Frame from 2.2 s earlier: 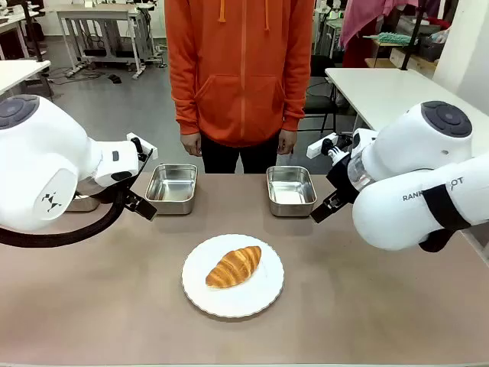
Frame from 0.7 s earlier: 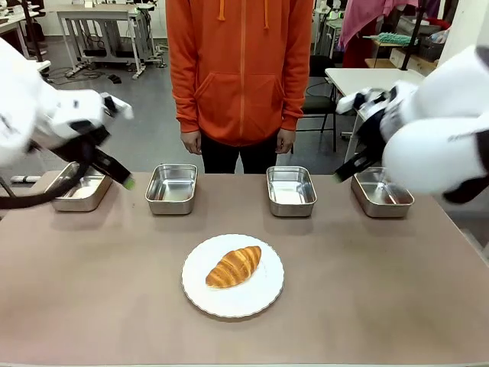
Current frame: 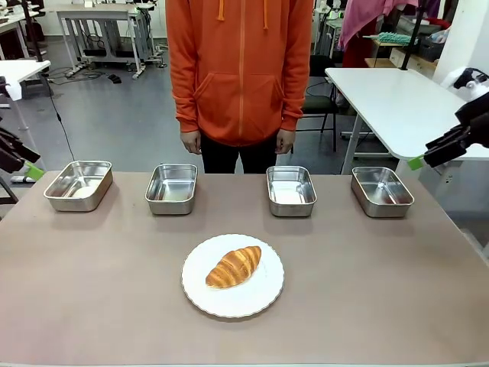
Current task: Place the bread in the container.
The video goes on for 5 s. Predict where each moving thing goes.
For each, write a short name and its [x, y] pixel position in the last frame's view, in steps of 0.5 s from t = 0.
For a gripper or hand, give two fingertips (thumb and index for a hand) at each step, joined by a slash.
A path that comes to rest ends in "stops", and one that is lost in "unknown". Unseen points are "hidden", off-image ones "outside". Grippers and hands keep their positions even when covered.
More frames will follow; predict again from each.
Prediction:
robot's left gripper: [44, 178]/[43, 161] [46, 167]/[44, 150] outside/[6, 112] outside outside stops
robot's right gripper: [427, 150]/[410, 165] [428, 144]/[410, 158] [468, 103]/[455, 116] outside/[481, 108] outside/[486, 109] stops

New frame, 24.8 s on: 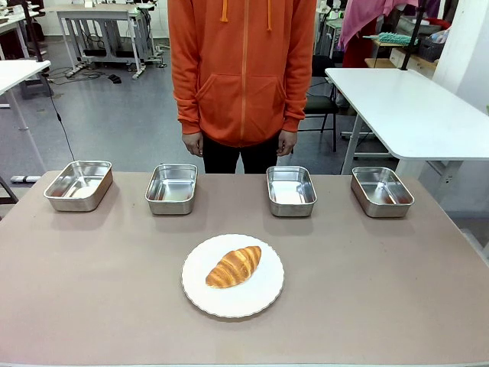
hand on the left: [201, 151]/[200, 156] [201, 151]/[200, 156] [201, 151]/[200, 156] [201, 151]/[200, 156] [200, 151]/[200, 156] [201, 150]/[201, 156] [206, 149]/[205, 154] [217, 147]/[216, 153] [226, 150]/[224, 156] [223, 151]/[222, 157] [214, 151]/[213, 157]
hand on the right: [280, 150]/[279, 155] [280, 150]/[279, 155] [280, 150]/[279, 155] [279, 150]/[279, 155] [279, 151]/[279, 155] [283, 151]/[285, 157] [313, 156]/[323, 164] [357, 160]/[375, 167] [355, 162]/[373, 167] stops
robot's right gripper: outside outside outside outside outside outside outside outside outside outside [444, 93]/[439, 108]

